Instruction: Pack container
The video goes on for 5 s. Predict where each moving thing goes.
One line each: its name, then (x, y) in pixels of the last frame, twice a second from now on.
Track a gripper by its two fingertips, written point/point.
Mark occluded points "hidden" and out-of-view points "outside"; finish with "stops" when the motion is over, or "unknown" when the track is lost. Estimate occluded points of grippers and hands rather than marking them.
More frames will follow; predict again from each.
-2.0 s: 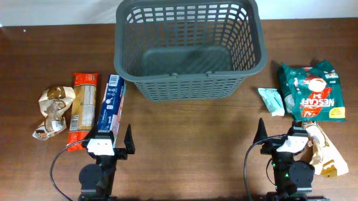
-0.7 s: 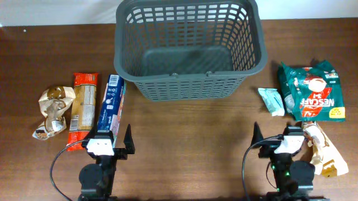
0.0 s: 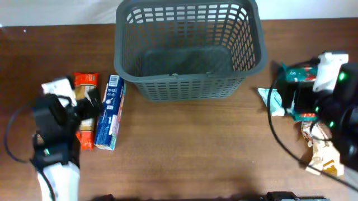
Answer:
green Nescafe bag: (312, 92) (312, 92) (312, 92) (315, 91) (316, 91) (310, 54) (244, 26) (205, 37) (199, 51) (199, 58) (199, 58)
robot's left gripper: (66, 97)/(96, 89) (78, 98)/(103, 90) (81, 100)/(105, 92) stops
robot's right gripper: (284, 81)/(324, 80) (306, 71)/(339, 79) (280, 87)/(307, 89) (293, 93)/(300, 93) (299, 97)/(301, 97) (334, 31)/(335, 31) (237, 20)/(238, 20) (203, 36)/(204, 35) (196, 53)/(201, 49) (261, 12)/(287, 1) (321, 87)/(349, 91)

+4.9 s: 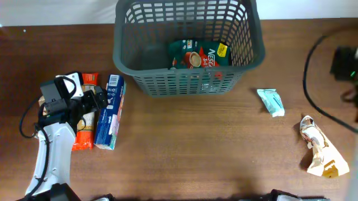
cream and brown pouch: (324, 149) (324, 149) (322, 149) (314, 141) (287, 102) (259, 63) (235, 34) (223, 44) (211, 53) (209, 55) (209, 55)
small teal packet: (271, 102) (271, 102) (271, 102) (271, 102) (271, 102) (271, 102) (271, 102) (271, 102) (271, 102) (272, 102) (280, 86)
robot's right gripper: (340, 54)/outside (303, 122)/(329, 125) (312, 137)/(336, 139) (304, 142)/(324, 145) (316, 143)/(316, 144) (341, 60)/(341, 60) (212, 13)/(212, 13) (204, 46)/(214, 35) (329, 38)/outside (267, 102)/(286, 101) (271, 107)/(273, 107)

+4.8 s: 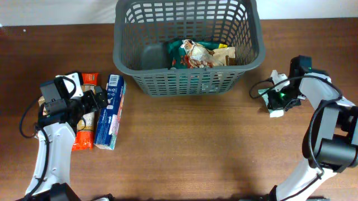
small teal packet: (272, 103) (297, 52) (239, 18) (192, 24) (171, 43) (151, 60) stops
blue tissue multipack: (110, 112) (110, 112) (110, 112) (110, 112) (110, 112) (110, 112) (110, 112) (114, 111) (115, 110) (102, 95) (82, 53)
robot's left gripper: (81, 100)/(105, 92) (81, 100)/(105, 92) (81, 100)/(105, 92) (81, 100)/(105, 92) (81, 100)/(105, 92) (81, 100)/(105, 92) (94, 112)/(119, 108) (90, 105)/(116, 106) (103, 106)/(124, 109) (110, 104)/(112, 105) (67, 26)/(70, 26)
robot's right gripper: (270, 107)/(273, 107) (288, 68)/(290, 68) (238, 24)/(239, 23) (194, 34)/(195, 33) (195, 48)/(207, 38) (318, 8)/(354, 3) (296, 51)/(326, 55) (293, 57)/(322, 61) stops

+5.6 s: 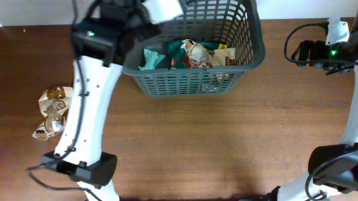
blue tissue multipack: hidden (179, 39) (176, 58) (176, 58) (176, 58) (176, 58) (176, 58) (176, 58) (176, 59) stops
orange spaghetti pack: hidden (83, 112) (83, 112) (83, 112) (83, 112) (84, 111) (75, 61) hidden (183, 38) (180, 39) (177, 39)
robot's left gripper: (156, 4)/(157, 7) (178, 37)/(182, 55) (131, 1)/(154, 31) (50, 91)/(77, 92) (71, 110)/(93, 108) (82, 113)/(91, 112) (83, 87)/(85, 87) outside (184, 28)/(184, 30) (171, 21)/(178, 44) outside/(100, 12)

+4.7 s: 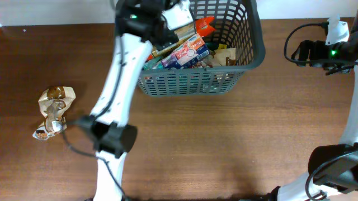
crumpled beige and brown pouch: (54, 112) (54, 112) (54, 112) (56, 111) (59, 111) (45, 61) (140, 7) (176, 35) (175, 43) (164, 47) (162, 47)
robot's left gripper: (153, 6)/(166, 33) (24, 28)/(65, 46) (42, 114)/(67, 113) (46, 120)/(68, 117) (59, 123)/(61, 123) (41, 73)/(43, 73) outside (176, 32)/(177, 33) (157, 20)/(176, 41) (39, 15)/(83, 20) (28, 28)/(70, 26)

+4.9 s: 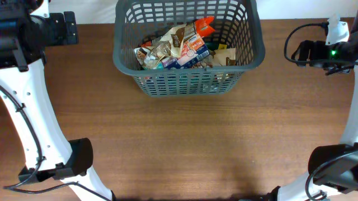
robot's left gripper: (28, 28)/(70, 26) (28, 28)/(70, 27) (28, 29)/(70, 27) (28, 29)/(70, 27) (28, 29)/(70, 27) (28, 29)/(70, 27) (41, 51)/(84, 51) (54, 90)/(93, 85) (73, 121)/(107, 116) (78, 124)/(110, 119) (84, 128)/(114, 124)
robot's right gripper: (292, 57)/(321, 62) (256, 64)/(287, 57) (255, 106)/(291, 91) (246, 133)/(274, 125) stops

